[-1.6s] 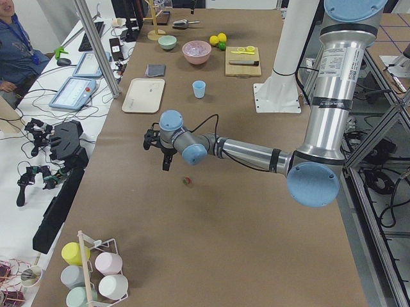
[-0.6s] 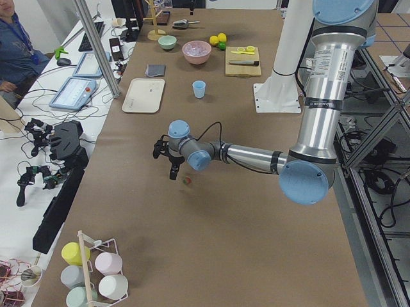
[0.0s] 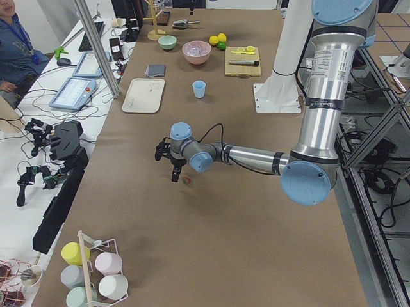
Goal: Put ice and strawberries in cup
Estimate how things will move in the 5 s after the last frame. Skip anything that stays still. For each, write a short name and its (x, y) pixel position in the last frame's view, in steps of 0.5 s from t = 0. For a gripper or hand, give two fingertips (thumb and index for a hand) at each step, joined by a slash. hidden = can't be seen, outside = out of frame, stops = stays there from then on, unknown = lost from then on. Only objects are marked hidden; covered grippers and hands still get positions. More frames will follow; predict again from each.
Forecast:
robot's left gripper: (178, 185)/(183, 170) (182, 188)/(186, 174) (186, 188)/(190, 175) (187, 186)/(189, 178) (186, 180)/(188, 174) (179, 153)/(181, 148) (175, 121)/(177, 115) (188, 102)/(189, 97) (196, 90)/(197, 85) (195, 86)/(195, 82) (193, 86)/(193, 81)

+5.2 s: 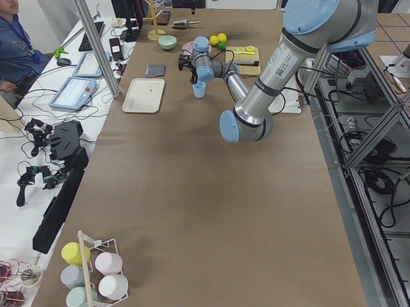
robot's left gripper: (193, 85)/(194, 80) (197, 85)/(197, 80) (197, 85)/(198, 74) (187, 92)/(190, 80) (171, 110)/(176, 97) (164, 128)/(170, 115) (160, 148)/(168, 135) (166, 167)/(174, 152) (169, 182)/(177, 166) (170, 190)/(178, 173) (169, 188)/(177, 171)

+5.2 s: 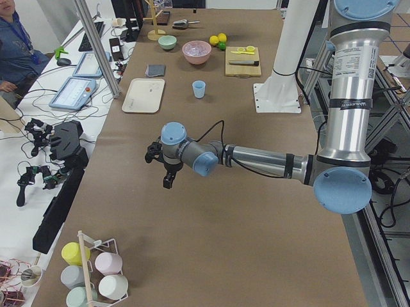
seated person's hand: (15, 86)/(13, 90) (22, 64)/(23, 69) (30, 42)/(32, 48) (24, 50)/(27, 55) (15, 68)/(17, 73) (10, 79)/(11, 84) (10, 82)/(11, 86) (10, 84)/(10, 89) (11, 85)/(11, 90) (11, 85)/(11, 90) (13, 83)/(13, 87)
robot's left gripper: (170, 186)/(178, 170) (169, 185)/(177, 168) (168, 184)/(176, 168) (164, 198)/(171, 180) (162, 222)/(168, 201) (165, 224)/(170, 203) (173, 219)/(178, 198) stops

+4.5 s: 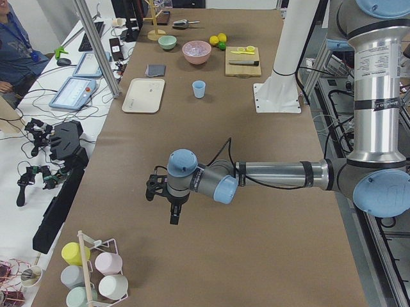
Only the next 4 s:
seated person's hand: (11, 85)/(11, 90) (13, 83)/(13, 87) (15, 81)/(15, 85) (17, 78)/(18, 82) (13, 81)/(13, 84) (8, 83)/(7, 87) stops
robot's left gripper: (174, 221)/(178, 200) (174, 222)/(178, 201) (175, 230)/(179, 208) (174, 231)/(179, 210) (172, 229)/(177, 207) (171, 227)/(177, 206) (170, 227)/(175, 206) stops
robot's right gripper: (193, 10)/(194, 5) (194, 10)/(195, 5) (195, 10)/(195, 5) (195, 10)/(196, 5) (201, 13)/(201, 8) (204, 17)/(204, 11) stops

